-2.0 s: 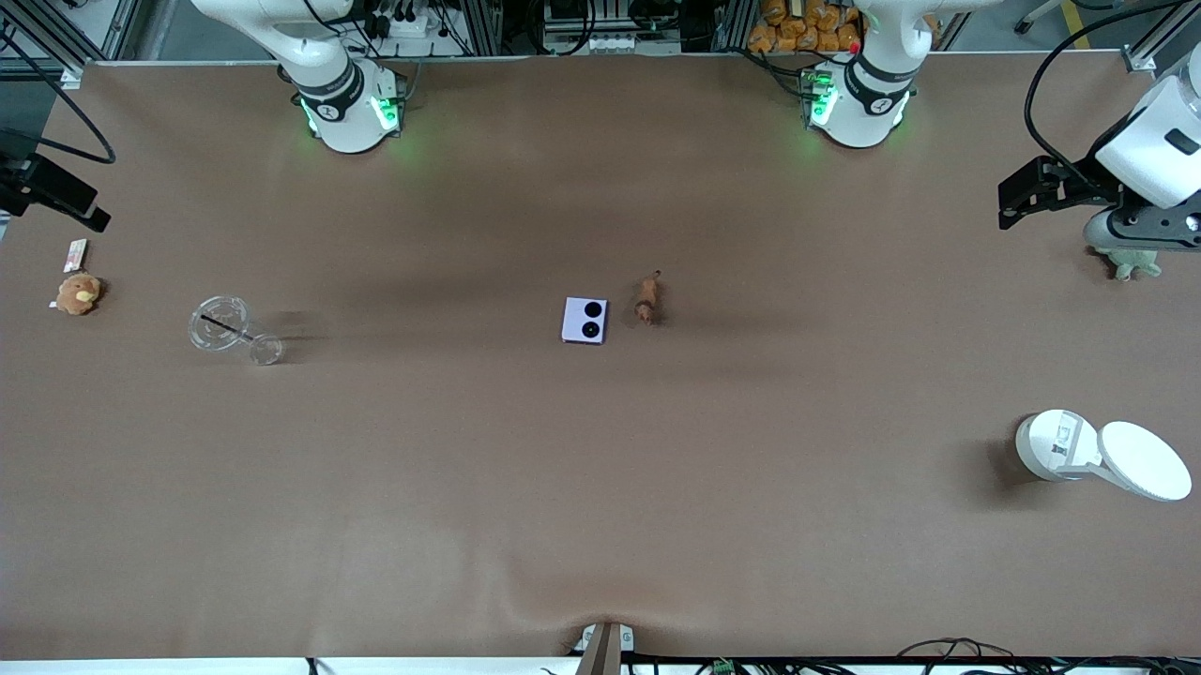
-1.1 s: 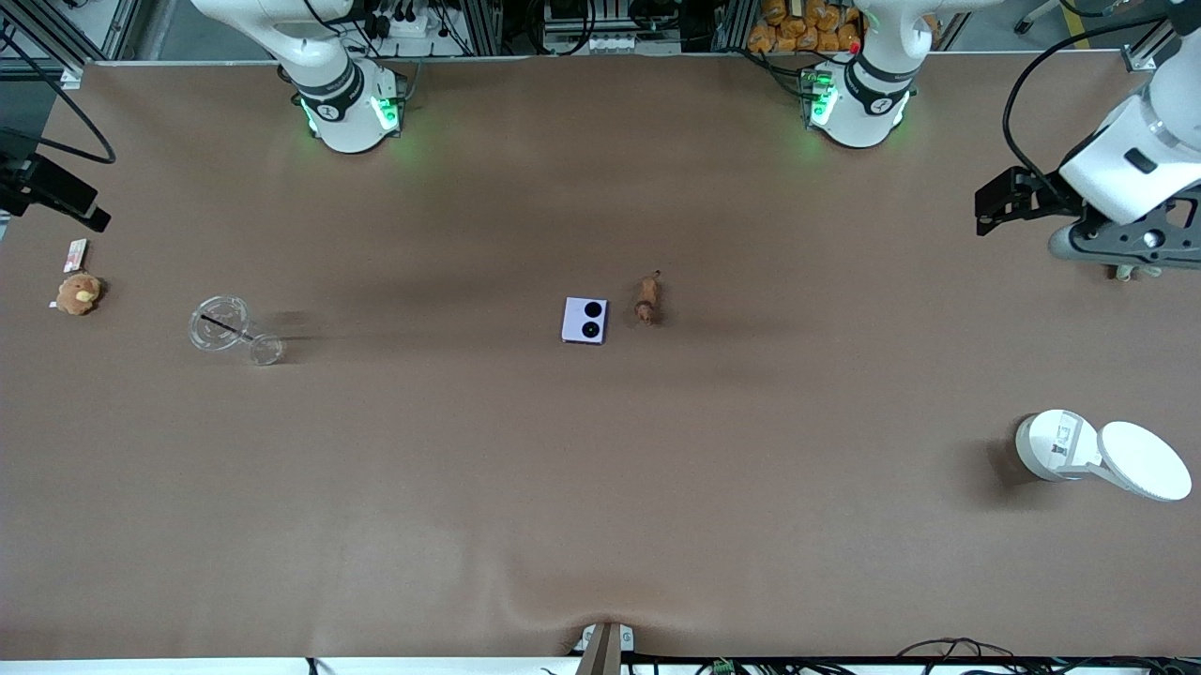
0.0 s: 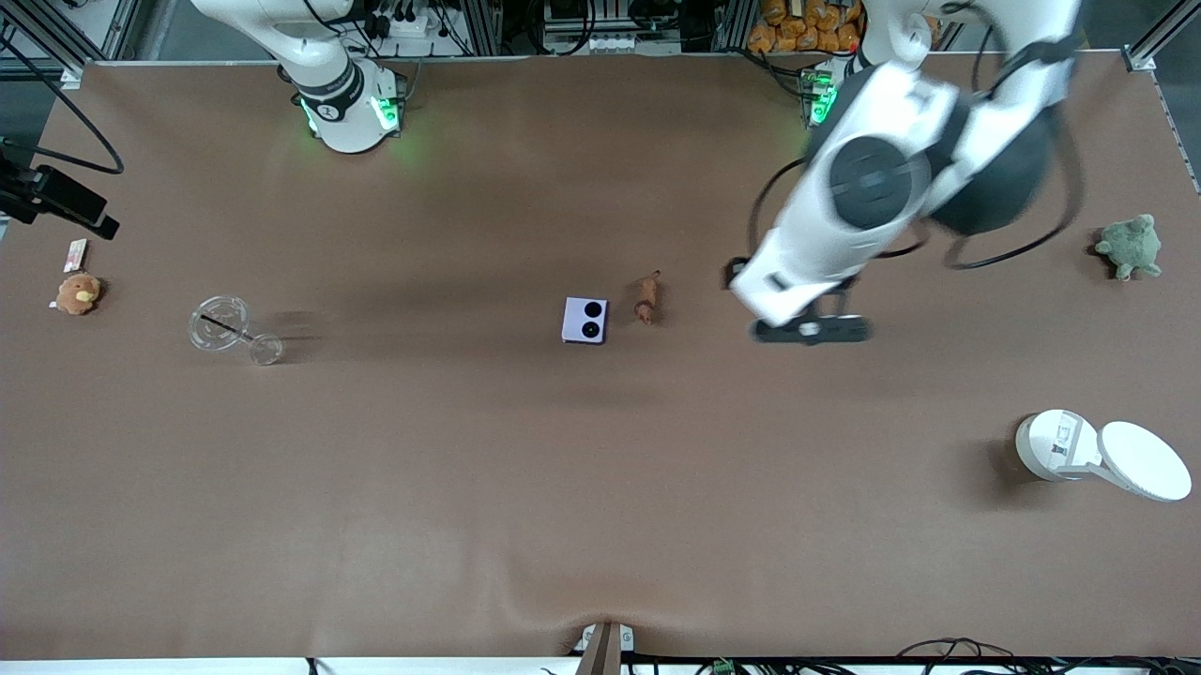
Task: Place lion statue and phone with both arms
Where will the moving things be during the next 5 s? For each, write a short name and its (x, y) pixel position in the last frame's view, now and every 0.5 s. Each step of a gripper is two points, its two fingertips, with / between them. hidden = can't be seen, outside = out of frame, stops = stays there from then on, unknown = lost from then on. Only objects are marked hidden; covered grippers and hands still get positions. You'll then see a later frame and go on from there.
brown lion statue: (649, 298) (649, 298) hidden hidden hidden hidden hidden hidden (957, 369) (997, 391) (996, 410)
robot's left gripper: (745, 289)/(811, 288) (675, 302)/(733, 298) (629, 302)/(682, 299) (623, 294)/(673, 292) (623, 298)/(671, 297) (634, 302)/(656, 302) (645, 316)/(663, 315) (770, 354)/(790, 348) (931, 381)/(952, 375) (990, 397)/(1011, 393) (987, 418)/(1009, 415)
robot's right gripper: (38, 218)/(113, 232) (70, 233)/(143, 245) (72, 235)/(145, 247) (79, 241)/(151, 253) (101, 256)/(172, 267) (128, 273)/(196, 283) (142, 272)/(213, 280) (224, 296)/(291, 297) (349, 329)/(410, 333) (439, 339)/(496, 338) (498, 350)/(549, 350)

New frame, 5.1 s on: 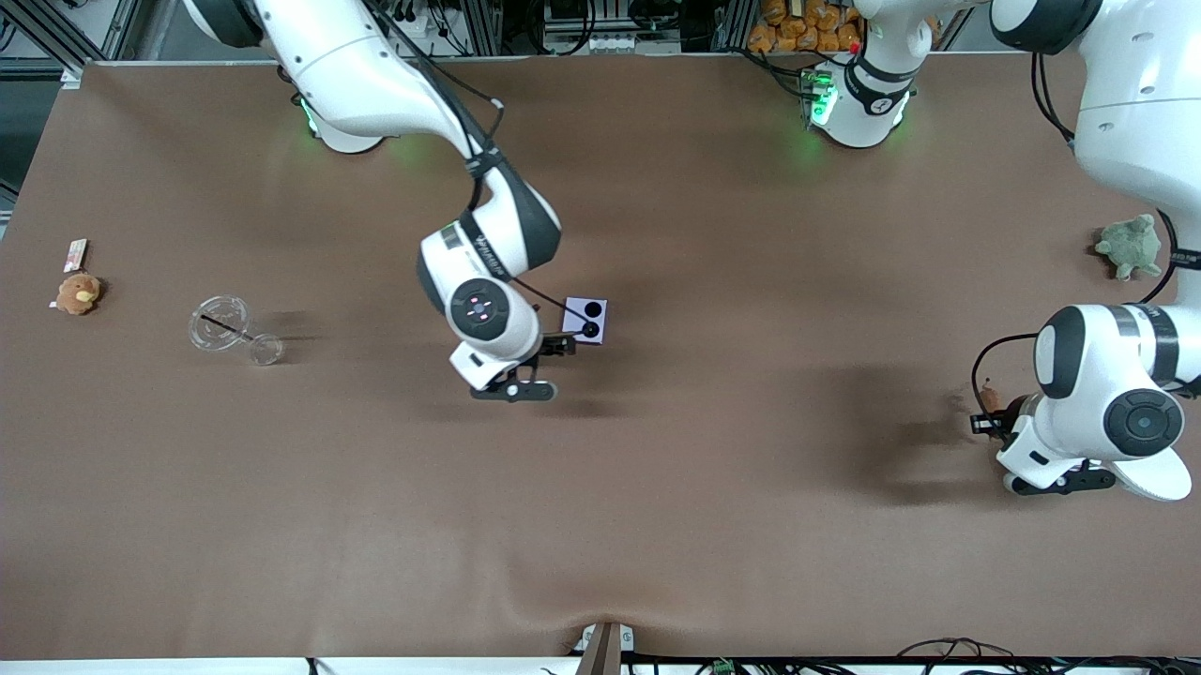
lavender flip phone: (584, 321) (584, 321) (584, 321) (584, 321) (584, 321) (584, 321) (584, 321) (581, 322) (557, 335) (473, 361) (384, 372)
robot's left gripper: (985, 421)/(1006, 418) (980, 437)/(1000, 435) (969, 444)/(1021, 438) (996, 453)/(1061, 447) (998, 414)/(1071, 409) (998, 344)/(1074, 336) (1008, 266)/(1087, 264) (999, 230)/(1081, 231) (992, 220)/(1073, 224) stops
robot's right gripper: (507, 350)/(558, 350) (531, 337)/(580, 336) (548, 333)/(595, 332) (555, 329)/(601, 330) (557, 327)/(604, 329) (558, 328)/(604, 330) (559, 328)/(605, 330) (562, 327)/(602, 329) (534, 334)/(574, 338) (442, 366)/(485, 374) (355, 378)/(397, 383)

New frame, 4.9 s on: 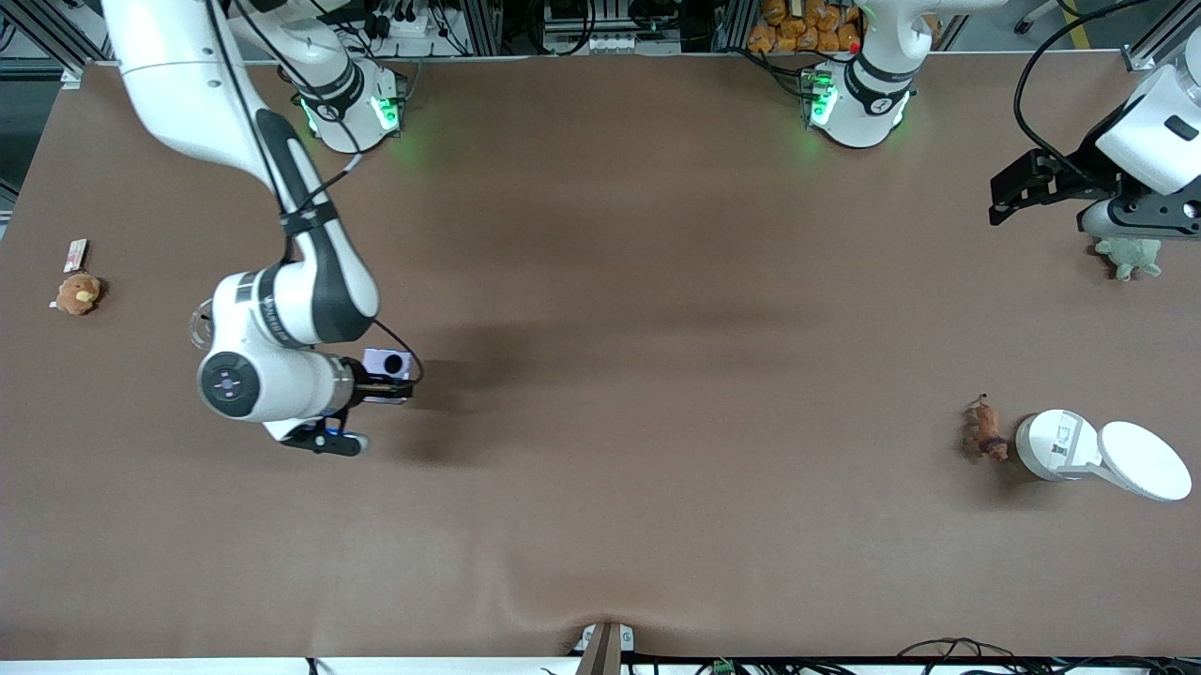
lavender flip phone: (387, 373) (371, 364) (356, 355) (342, 349) stops
robot's right gripper: (362, 379)/(405, 385) (335, 372)/(375, 373) (333, 360)/(371, 362) (318, 352)/(357, 352) (302, 352)/(348, 350) (278, 393)/(333, 385) (196, 415)/(268, 401) (79, 270)/(158, 267) (76, 214)/(146, 221) (80, 208)/(149, 216) (61, 223)/(135, 232)

